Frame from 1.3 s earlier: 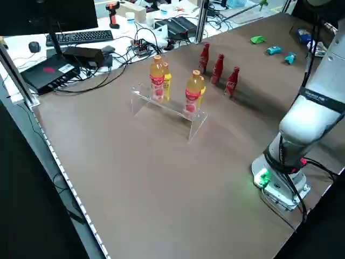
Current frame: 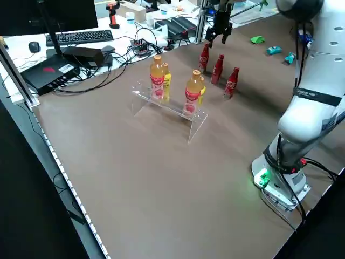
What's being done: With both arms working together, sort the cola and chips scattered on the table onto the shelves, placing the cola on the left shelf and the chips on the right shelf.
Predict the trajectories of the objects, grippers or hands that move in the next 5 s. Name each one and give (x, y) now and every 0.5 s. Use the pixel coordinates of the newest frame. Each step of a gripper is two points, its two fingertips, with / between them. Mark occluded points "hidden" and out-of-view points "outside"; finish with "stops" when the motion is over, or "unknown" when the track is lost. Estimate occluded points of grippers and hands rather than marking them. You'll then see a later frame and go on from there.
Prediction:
red cola bottle: (204, 58) (204, 58) (204, 58) (204, 58) (204, 58) (204, 58) (204, 58) (204, 58) (200, 55) (197, 52) (193, 46)
robot's left gripper: (221, 44)/(209, 48) (215, 45)/(204, 49) (213, 46)/(205, 49) (211, 46)/(204, 49) (209, 45)/(203, 48) (208, 46)/(202, 48) (208, 46)/(204, 48) (208, 46)/(205, 47) (207, 45)/(204, 47) (202, 35)/(198, 36) (202, 25)/(196, 25)
robot's right gripper: (294, 7)/(282, 6) (277, 25)/(267, 24) (266, 35)/(258, 32) (262, 39)/(256, 37) (259, 36)/(258, 35) (277, 18)/(276, 18) outside outside outside outside outside

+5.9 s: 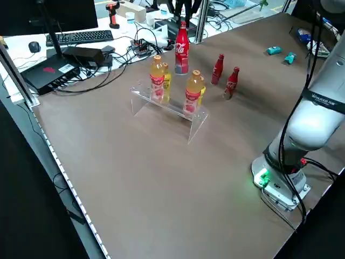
red cola bottle: (182, 49) (182, 61) (183, 74) (184, 86) (182, 87) (181, 88) stops
teal chip bag: (274, 50) (274, 50) (274, 50) (274, 50) (277, 40) (280, 30) (282, 22) hidden hidden hidden hidden
robot's left gripper: (187, 28)/(180, 28) (184, 53)/(177, 54) (188, 64)/(181, 65) (190, 66)/(183, 67) (190, 47)/(171, 48) (198, 32)/(179, 32) (227, 35)/(213, 38) (230, 46)/(217, 49) (227, 56)/(216, 58) (224, 58)/(216, 60) (224, 61)/(218, 62)
robot's right gripper: outside/(306, 0) (297, 26)/(287, 27) (286, 38)/(277, 38) (281, 45)/(272, 45) (277, 49)/(271, 49) (272, 44)/(271, 44) (291, 13)/(290, 13) outside outside outside outside

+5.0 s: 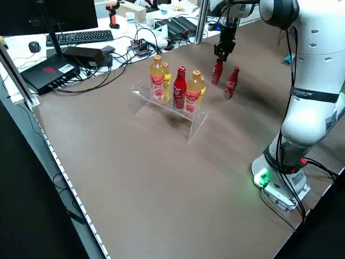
red cola bottle: (217, 70) (216, 70) (210, 63) (201, 55) (193, 49) (184, 54) (175, 60) (166, 67) (161, 79) stops
teal chip bag: (290, 58) (290, 58) (290, 58) (290, 58) (290, 58) (290, 58) (290, 58) (290, 56) (291, 34) hidden hidden
robot's left gripper: (224, 61)/(218, 62) (223, 61)/(219, 62) (220, 54)/(216, 55) (204, 45)/(199, 45) (201, 35)/(195, 34) (187, 38)/(180, 37) (178, 41)/(170, 41) (171, 54)/(163, 53) (166, 67)/(158, 67) (169, 66)/(154, 65) (189, 48)/(168, 46)
robot's right gripper: outside outside outside (320, 0)/(311, 3) (304, 31)/(294, 33) (300, 46)/(291, 47) (298, 54)/(289, 56) (291, 56)/(289, 56) (293, 30)/(291, 30) outside outside

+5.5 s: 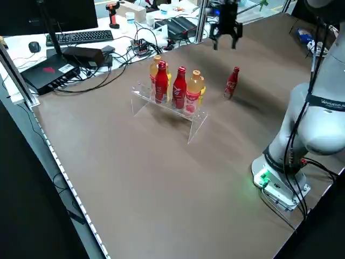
red cola bottle: (231, 84) (231, 84) (231, 84) (231, 84) (231, 84) (231, 84) (231, 84) (231, 84) (231, 84) (231, 84) (229, 75)
robot's left gripper: (237, 51)/(221, 53) (248, 66)/(234, 68) (248, 71)/(234, 74) (246, 74)/(235, 76) (245, 75)/(235, 76) (242, 74)/(233, 75) (241, 72)/(232, 74) stops

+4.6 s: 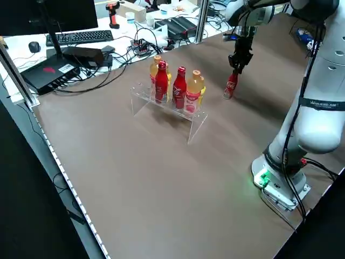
red cola bottle: (231, 84) (228, 73) (225, 62) (217, 53) (201, 47) (186, 42) (175, 38) (164, 33) (156, 37) (153, 49) (150, 56)
robot's left gripper: (239, 73)/(235, 74) (238, 72)/(234, 73) (236, 55)/(232, 56) (223, 35)/(218, 35) (207, 28)/(201, 27) (197, 25)/(189, 24) (183, 20)/(175, 17) (170, 12)/(163, 8) (166, 23)/(159, 21) (159, 33)/(152, 31) (150, 45)/(144, 43)

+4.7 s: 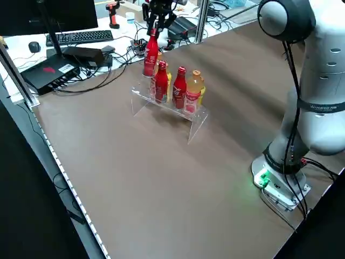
red cola bottle: (151, 54) (149, 58) (147, 62) (145, 66) (145, 68) (145, 69) (144, 70) (143, 71) (142, 71) (144, 72) (147, 72)
robot's left gripper: (156, 37)/(150, 35) (149, 47)/(143, 44) (146, 49)/(140, 46) (148, 51)/(141, 48) (147, 53)/(140, 51) (146, 54)/(140, 52) (146, 55)/(139, 52) (144, 55)/(138, 53) (143, 54)/(136, 52) (146, 55)/(139, 53) (151, 55)/(145, 52)

